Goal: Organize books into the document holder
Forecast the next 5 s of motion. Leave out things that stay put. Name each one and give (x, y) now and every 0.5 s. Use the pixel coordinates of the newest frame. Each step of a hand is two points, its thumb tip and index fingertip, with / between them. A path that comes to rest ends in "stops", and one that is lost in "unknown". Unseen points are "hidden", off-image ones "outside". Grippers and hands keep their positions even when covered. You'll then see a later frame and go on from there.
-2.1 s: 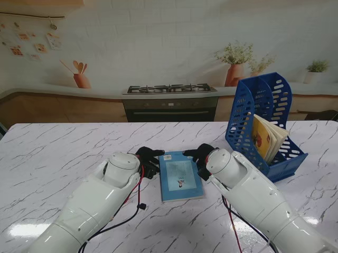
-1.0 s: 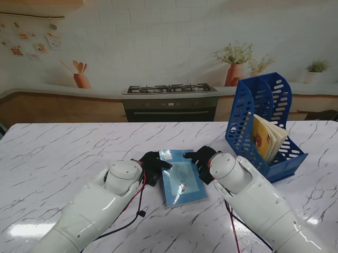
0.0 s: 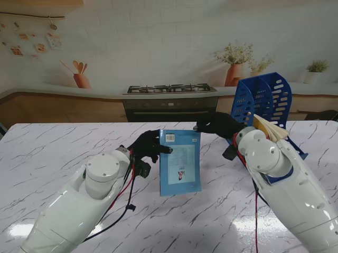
blue book: (180, 162) (186, 156) (187, 154) (184, 156) (195, 152) (207, 148) (219, 144) (254, 143) (278, 143) (290, 138) (283, 125)
left hand: (172, 150)/(164, 132) (177, 145)/(170, 125) (179, 141)/(173, 123) (178, 139)/(175, 122) (178, 137)/(176, 122) (178, 135)/(178, 122) (177, 133)/(179, 121) (171, 141)/(173, 130) (168, 145)/(170, 135) (167, 147)/(168, 138) (166, 148)/(167, 139)
right hand: (194, 129)/(197, 124) (190, 127)/(192, 119) (189, 130)/(191, 119) (196, 141)/(192, 124) (206, 137)/(204, 121) (216, 133)/(217, 118) (227, 129)/(230, 114) (260, 126)/(264, 111) (284, 127)/(289, 113) (295, 122)/(302, 109) (289, 111)/(296, 99)

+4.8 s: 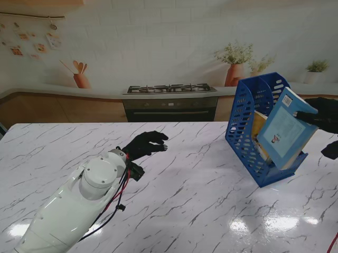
blue book: (288, 128) (275, 120) (271, 124) (269, 129) (267, 134) (266, 137) (267, 139) stops
left hand: (166, 148)/(168, 139) (165, 149)/(166, 140) (165, 149)/(166, 140) (164, 149)/(165, 140) (164, 149)/(166, 140) (164, 149)/(166, 140) (164, 149)/(165, 139) (163, 149)/(164, 139) (161, 149)/(162, 139) (158, 149)/(159, 140) (154, 152)/(155, 143)
right hand: (294, 114)/(301, 101) (280, 107)/(288, 95) (271, 111)/(278, 99) (267, 119)/(275, 108) (263, 127)/(271, 115) (264, 126)/(271, 113) (265, 121)/(273, 107) (265, 114)/(271, 101) (235, 106)/(241, 90) (200, 124)/(202, 114) (197, 142)/(198, 135)

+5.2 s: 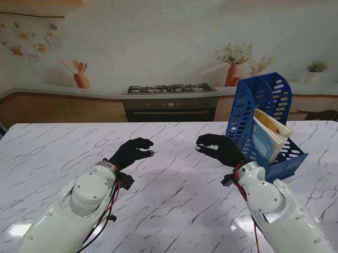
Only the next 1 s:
right hand: (196, 148)/(196, 142) (195, 152)/(196, 147) (194, 156)/(194, 151)

